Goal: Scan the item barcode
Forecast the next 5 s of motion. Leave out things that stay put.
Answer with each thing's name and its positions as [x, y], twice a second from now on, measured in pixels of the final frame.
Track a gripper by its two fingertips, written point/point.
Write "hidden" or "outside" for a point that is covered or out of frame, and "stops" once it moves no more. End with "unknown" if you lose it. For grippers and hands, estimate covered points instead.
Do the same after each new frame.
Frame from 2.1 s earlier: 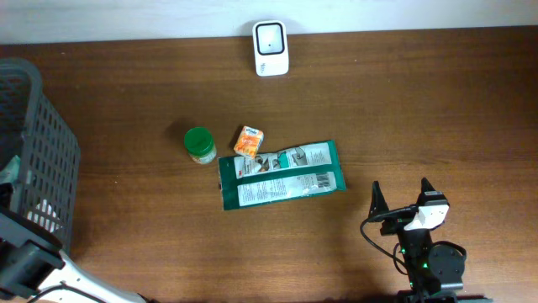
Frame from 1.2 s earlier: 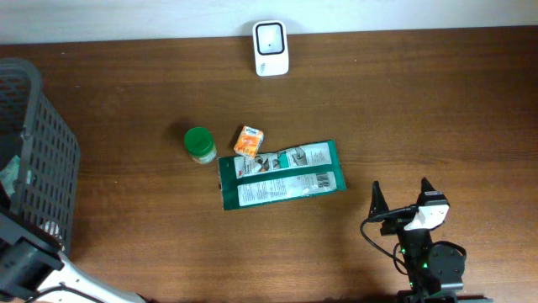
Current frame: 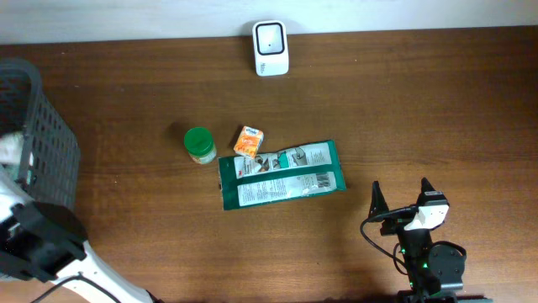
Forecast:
white tube with gold cap: [7, 150] [53, 92] [129, 109] [176, 143] [193, 151] [207, 151] stops
green-lidded jar: [200, 145] [200, 145] [200, 145] [203, 145] [216, 145] [230, 145] stops
robot's left gripper: outside outside [155, 112]/[157, 111] [166, 148]/[167, 148] [193, 152]/[194, 152] [195, 150]/[211, 152] [155, 80]/[178, 77] outside/[1, 79] outside outside/[21, 155] [2, 178]/[18, 166]

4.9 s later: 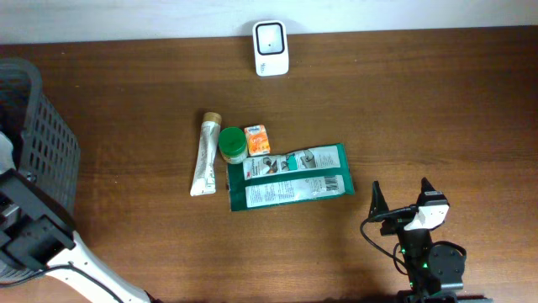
mint green wipes packet: hidden hidden hidden hidden [213, 76] [270, 113] [298, 133] stops
robot's left gripper: outside/[26, 159] [9, 172]/[9, 172] outside [69, 30]/[69, 30] [257, 75]/[257, 75] [311, 119]/[311, 119] [300, 127]/[320, 131] [295, 96]/[326, 105] [214, 51]/[261, 56] [153, 56]/[199, 56] [121, 60]/[168, 60]
robot's right gripper: [372, 184]/[415, 182] [372, 184]/[415, 182] [372, 184]/[415, 182] [372, 184]/[415, 182] [372, 184]/[415, 182] [372, 184]/[415, 182] [372, 184]/[415, 182] [372, 184]/[415, 182] [373, 184]/[416, 182] [362, 188]/[403, 180] [355, 171]/[396, 160]

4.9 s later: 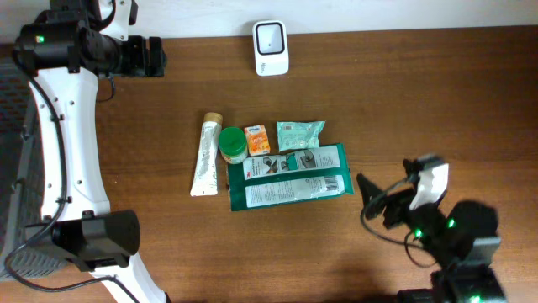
mint green wipes packet: [300, 136] [300, 136] [300, 136] [300, 136] [299, 136] [296, 137] [306, 125] [314, 136] [285, 82] hidden hidden
robot's right gripper: [354, 176]/[395, 164] [349, 140]/[388, 136] [328, 118]/[360, 115] [306, 122]/[325, 128] [307, 132]/[321, 139] [308, 134]/[308, 135] [317, 121]/[317, 121] [323, 131]/[323, 131] [300, 69]/[300, 69] [282, 16]/[282, 16] [271, 2]/[271, 2]

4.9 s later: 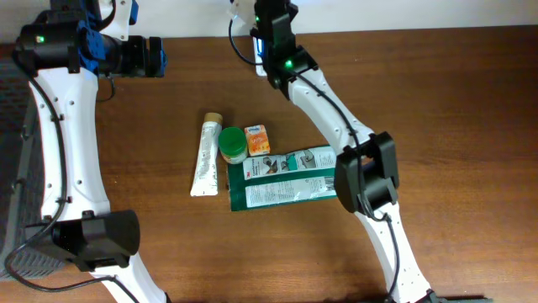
mint green wipes packet: hidden hidden hidden hidden [378, 111] [407, 146] [419, 151] [430, 157] [435, 159] stops
robot's right gripper: outside [275, 1]/[275, 1] [279, 4]/[279, 3] [310, 9]/[311, 9] [395, 108]/[395, 108] [437, 158]/[438, 159] [437, 158]/[450, 169] [361, 119]/[376, 125] [270, 139]/[285, 139] [262, 139]/[273, 140] [263, 147]/[266, 147]

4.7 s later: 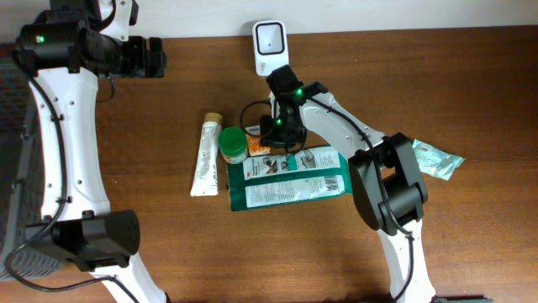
small orange pack: [257, 140] [270, 139] [283, 138] [291, 137] hidden hidden [297, 124] [289, 121] [288, 121] [287, 121] [286, 108]
robot's right gripper: [262, 144]/[271, 145] [266, 149]/[266, 149] [301, 140]/[301, 140] [295, 134]/[305, 134] [272, 151]/[272, 151] [299, 154]/[299, 154] [306, 120]/[309, 121] [298, 123]/[307, 126] [290, 126]/[299, 127] [291, 127]/[298, 128] [290, 135]/[290, 135]

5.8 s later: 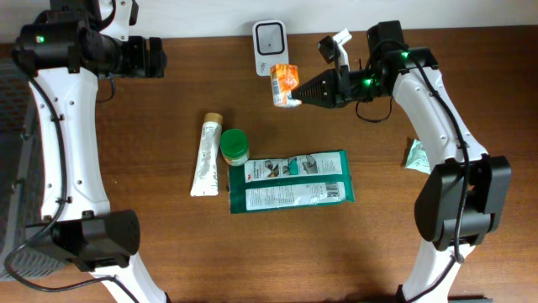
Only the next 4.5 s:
small orange pack: [285, 86] [292, 45] [288, 2] hidden hidden hidden [407, 104] [437, 133] [443, 130] [443, 130]
robot's right gripper: [292, 95]/[292, 95] [290, 76]/[291, 76] [295, 15]/[295, 15] [284, 34]/[284, 34] [284, 39]/[284, 39] [324, 44]/[324, 44] [416, 119]/[416, 120] [430, 134]/[446, 145] [373, 135]/[389, 142] [264, 112]/[299, 100]

